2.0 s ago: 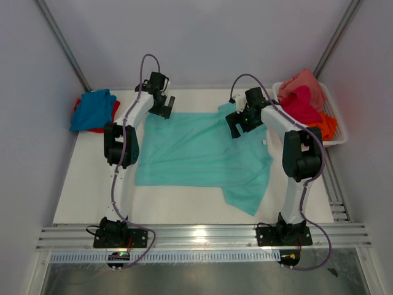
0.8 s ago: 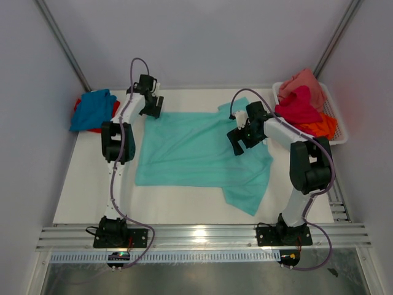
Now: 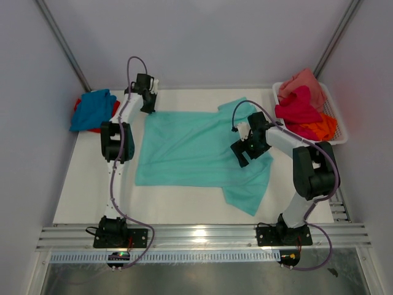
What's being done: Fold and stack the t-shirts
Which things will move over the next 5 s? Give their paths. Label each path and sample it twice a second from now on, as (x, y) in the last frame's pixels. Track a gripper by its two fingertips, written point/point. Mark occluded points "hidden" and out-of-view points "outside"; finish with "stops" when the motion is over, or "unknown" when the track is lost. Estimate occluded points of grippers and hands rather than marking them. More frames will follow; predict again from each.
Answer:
robot's left gripper: (151, 113)/(151, 113) (142, 105)/(142, 105) (139, 104)/(139, 104) (137, 102)/(137, 102) (137, 103)/(149, 105) (142, 105)/(159, 108) (140, 105)/(156, 108) (137, 104)/(154, 108) (150, 118)/(165, 124) (165, 139)/(177, 146) (164, 148)/(175, 157)
robot's right gripper: (241, 166)/(255, 156) (245, 174)/(260, 163) (246, 174)/(260, 163) (247, 178)/(261, 166) (245, 162)/(260, 150) (235, 123)/(251, 113) (235, 111)/(251, 102) (236, 113)/(252, 105) (230, 119)/(244, 108) (226, 123)/(240, 113) (223, 125)/(237, 114)

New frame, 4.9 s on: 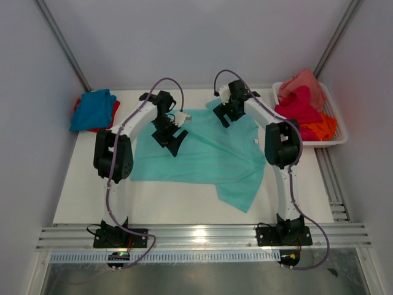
teal t-shirt: (200, 150) (200, 150) (201, 149) (206, 144) stops
robot's left gripper: (165, 148)/(176, 156) (161, 153)/(172, 162) (159, 155)/(170, 165) (158, 157)/(169, 167) (160, 148)/(172, 158) (168, 144)/(180, 154) (175, 148)/(183, 158) (173, 162)/(180, 172) (172, 166)/(179, 175) (168, 165)/(179, 175) (168, 167)/(180, 178)
robot's right gripper: (224, 126)/(237, 115) (229, 121)/(243, 111) (232, 120)/(247, 109) (237, 115)/(253, 105) (235, 116)/(251, 107) (208, 118)/(221, 106) (206, 128)/(218, 116) (208, 127)/(221, 116) stops

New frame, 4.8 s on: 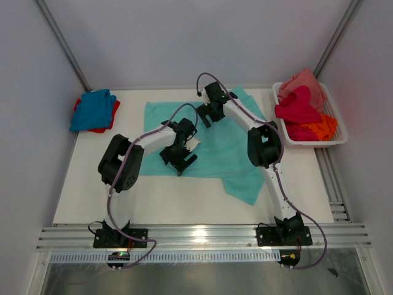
robot's left gripper: (168, 164)/(180, 175) (171, 172)/(182, 183) (170, 177)/(181, 188) (170, 160)/(182, 173) (147, 119)/(164, 124) (144, 132)/(159, 133) (141, 124)/(157, 126) (134, 114)/(150, 115) (139, 114)/(153, 115) (146, 116)/(153, 116) (150, 115)/(151, 115)
robot's right gripper: (208, 125)/(223, 116) (210, 124)/(225, 114) (212, 123)/(227, 114) (213, 123)/(228, 113) (223, 128)/(238, 117) (221, 139)/(234, 127) (230, 154)/(242, 140) (242, 166)/(255, 152) (245, 173)/(257, 157) (237, 175)/(246, 158) (224, 167)/(232, 151)

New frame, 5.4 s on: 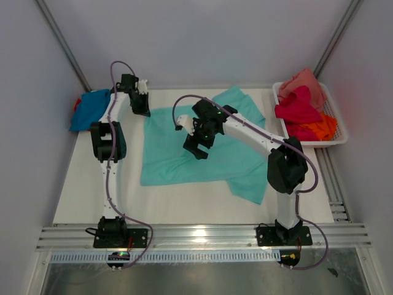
robot's left gripper: (151, 115)/(151, 115) (151, 115)/(151, 115) (152, 115)/(152, 115) (154, 113)/(154, 113) (155, 113)/(155, 113) (153, 109)/(153, 109) (151, 105)/(151, 105) (151, 101)/(151, 101) (142, 103)/(154, 101) (136, 97)/(153, 95) (140, 105)/(156, 105)
robot's right gripper: (197, 158)/(203, 141) (193, 166)/(197, 149) (176, 172)/(180, 154) (173, 172)/(180, 154) (174, 171)/(182, 154) (174, 171)/(184, 154) (174, 171)/(185, 154) (175, 170)/(185, 154) (175, 170)/(186, 154) (178, 161)/(189, 145) (210, 124)/(227, 114)

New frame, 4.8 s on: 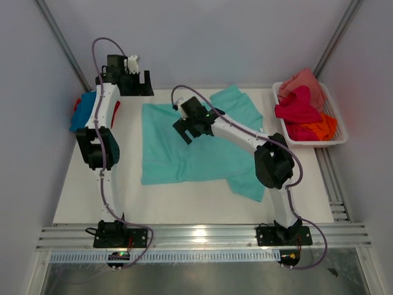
robot's left gripper: (137, 95)/(154, 95) (146, 132)/(160, 136) (161, 161)/(171, 171) (163, 164)/(174, 173) (157, 167)/(170, 177) (152, 169)/(166, 179) (146, 167)/(161, 179) (143, 172)/(158, 186) (143, 167)/(158, 181) (144, 102)/(164, 110) (129, 109)/(148, 108)
robot's right gripper: (188, 138)/(203, 125) (238, 112)/(255, 104) (231, 119)/(247, 109) (231, 118)/(246, 108) (231, 119)/(247, 108) (232, 118)/(247, 108) (232, 118)/(248, 107) (232, 118)/(248, 108) (233, 121)/(248, 110) (237, 85)/(256, 76) (246, 100)/(263, 96)

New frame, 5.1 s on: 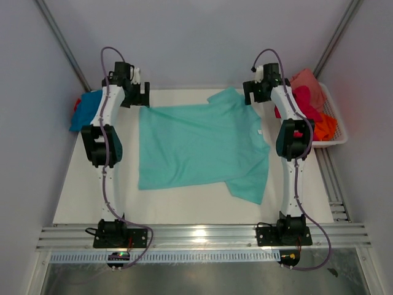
robot's left gripper: (132, 107)/(150, 107) (133, 109)/(149, 107) (128, 110)/(143, 105) (134, 114)/(147, 108) (136, 113)/(148, 107) (137, 113)/(149, 107) (142, 114)/(146, 111) (146, 114)/(146, 114) (147, 114)/(147, 114) (148, 116)/(148, 116) (146, 108)/(146, 108)
robot's right gripper: (245, 103)/(262, 100) (241, 104)/(256, 101) (240, 102)/(255, 101) (242, 96)/(257, 97) (236, 93)/(249, 95) (234, 95)/(246, 98) (235, 94)/(242, 97) (238, 97)/(238, 97) (236, 101)/(236, 101) (236, 93)/(236, 93) (236, 98)/(236, 98)

